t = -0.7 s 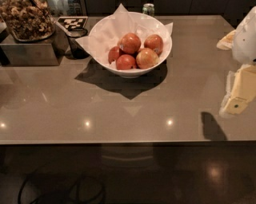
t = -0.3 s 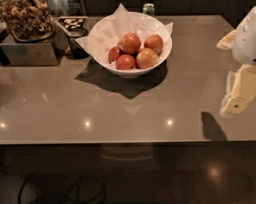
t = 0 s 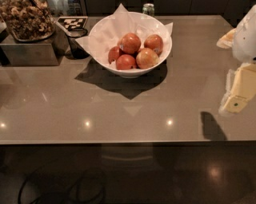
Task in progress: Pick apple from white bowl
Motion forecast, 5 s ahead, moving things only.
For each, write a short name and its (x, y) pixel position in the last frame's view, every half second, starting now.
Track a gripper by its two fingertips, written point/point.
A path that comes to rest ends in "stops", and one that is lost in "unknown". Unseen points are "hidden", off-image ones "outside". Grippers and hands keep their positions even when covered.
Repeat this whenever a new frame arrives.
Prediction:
robot gripper: (223, 113)/(218, 44) (202, 86)/(199, 25) (194, 74)/(194, 17) (186, 66)/(191, 12) (169, 52)/(181, 3) (167, 53)/(179, 6) (158, 51)/(171, 7) (146, 48)/(158, 8) (141, 44)/(151, 13) (140, 42)/(148, 16) (138, 48)/(150, 13)

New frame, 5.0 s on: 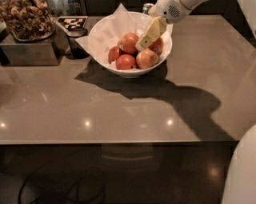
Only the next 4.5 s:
robot gripper: (138, 48)/(150, 13) (137, 48)/(148, 14) (136, 47)/(147, 15) (133, 49)/(143, 19) (130, 52)/(139, 24) (127, 54)/(135, 30) (124, 56)/(132, 33) (123, 55)/(132, 33) (124, 52)/(132, 33) (124, 51)/(132, 33)

